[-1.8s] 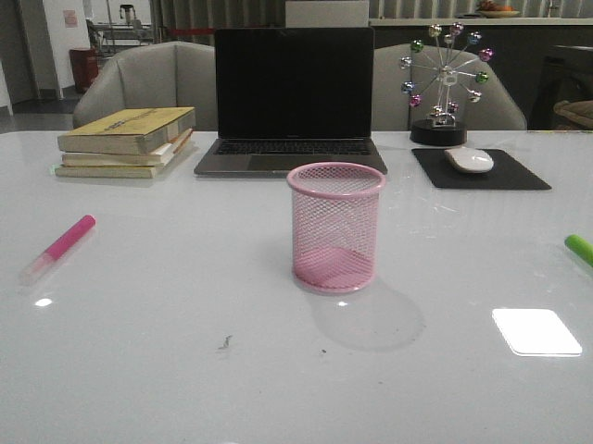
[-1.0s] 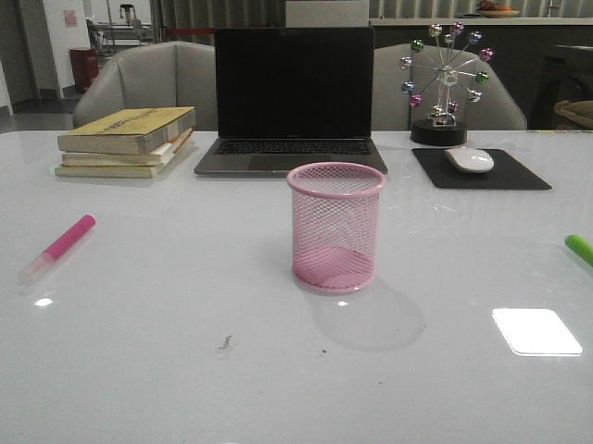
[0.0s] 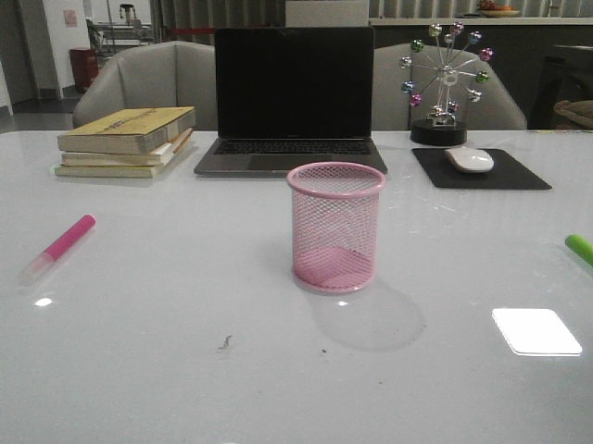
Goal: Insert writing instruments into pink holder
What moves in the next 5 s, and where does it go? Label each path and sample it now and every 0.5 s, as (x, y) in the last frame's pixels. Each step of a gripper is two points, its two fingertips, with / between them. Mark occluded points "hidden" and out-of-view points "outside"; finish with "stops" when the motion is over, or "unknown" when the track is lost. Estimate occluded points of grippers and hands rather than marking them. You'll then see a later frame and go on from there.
green pen: (590, 257) (590, 257) (590, 257) (590, 257) hidden hidden (343, 117) (334, 186) (329, 206) stops
robot's left gripper: outside outside outside outside outside outside outside outside outside/(12, 164) (51, 203)/(93, 208) (66, 227)/(106, 232)
robot's right gripper: outside outside outside (576, 251)/outside (589, 264)/outside (517, 121)/(546, 120) (335, 24)/(364, 24) (330, 107)/(376, 102) (572, 85)/outside outside outside

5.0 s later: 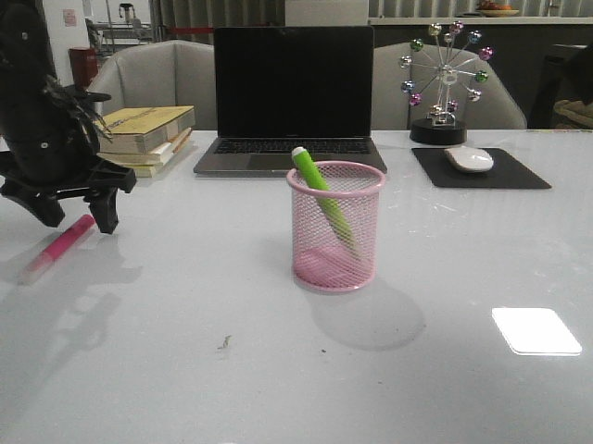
pink pen: (58, 249) (80, 185) (101, 122) (182, 54) (305, 54) (347, 129) (347, 212) stops
robot's left gripper: (66, 227)/(106, 232) (71, 234)/(87, 236) (96, 176)/(113, 178) outside (357, 10)/(379, 9) (365, 67)/(392, 69) (337, 28)/(381, 27) outside outside outside outside
robot's right gripper: outside outside outside (591, 55)/outside (591, 52)/outside (591, 52)/outside outside outside outside outside outside

